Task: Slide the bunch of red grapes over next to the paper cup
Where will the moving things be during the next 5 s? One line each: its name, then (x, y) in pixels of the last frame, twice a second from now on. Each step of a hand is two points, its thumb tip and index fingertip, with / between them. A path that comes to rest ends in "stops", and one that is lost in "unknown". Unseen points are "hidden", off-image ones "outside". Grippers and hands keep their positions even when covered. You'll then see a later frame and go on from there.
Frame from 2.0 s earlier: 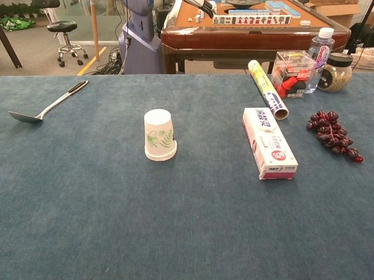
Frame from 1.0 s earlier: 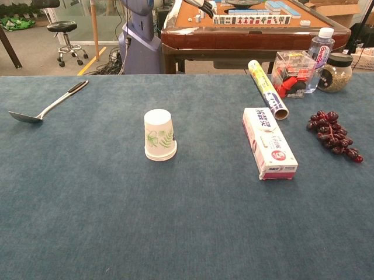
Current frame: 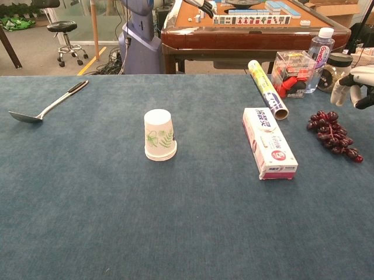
bunch of red grapes: (333, 135) (333, 135) (334, 137) (339, 143) (349, 156) (361, 171) (373, 186) (373, 195) (373, 191) stops
five-fingered robot hand: (355, 89)/(340, 104) (339, 93)/(325, 108) (334, 98)/(318, 112) (339, 104)/(320, 120) (345, 113)/(325, 131) (359, 124)/(338, 146) (373, 143)/(350, 166) (373, 149)/(358, 165) (373, 146)/(371, 130) (373, 173)/(366, 117) (373, 192)/(346, 133)

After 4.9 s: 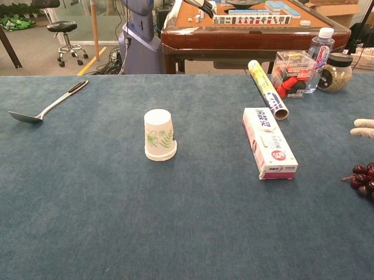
bunch of red grapes: (373, 191) (359, 192) (338, 195) (313, 197) (288, 195) (275, 190) (272, 201) (273, 202) (272, 202) (268, 201) (231, 194)
five-fingered robot hand: (373, 190)/(351, 132) (373, 199)/(326, 138) (356, 198)/(306, 135) (333, 200)/(283, 136) (305, 208)/(254, 142) (281, 209)/(230, 141) (271, 219)/(219, 150) (315, 216)/(257, 142) (340, 209)/(279, 138) (315, 205)/(261, 140) (273, 193)/(225, 129)

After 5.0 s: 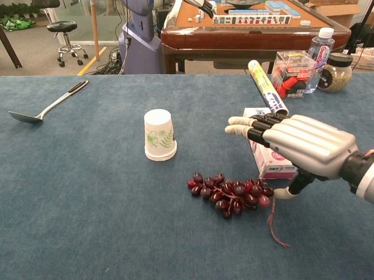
bunch of red grapes: (231, 194) (233, 195) (233, 195) (233, 195) (232, 192) (229, 182) (225, 172) (223, 161) (220, 150) (223, 146) (223, 146)
five-fingered robot hand: (273, 193)/(225, 129) (298, 185)/(245, 117) (275, 193)/(221, 119) (251, 202)/(198, 130) (232, 201)/(184, 137) (222, 183)/(183, 122) (215, 168)/(182, 109) (214, 154)/(182, 96) (213, 142)/(183, 86) (210, 128)/(188, 72) (209, 116)/(189, 55)

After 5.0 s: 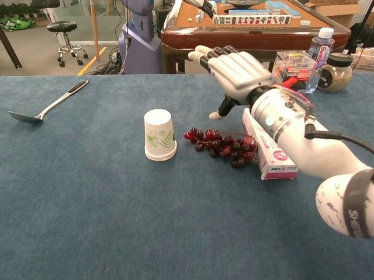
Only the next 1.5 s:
five-fingered robot hand: (209, 116)/(189, 55) (285, 91)/(249, 24) outside outside

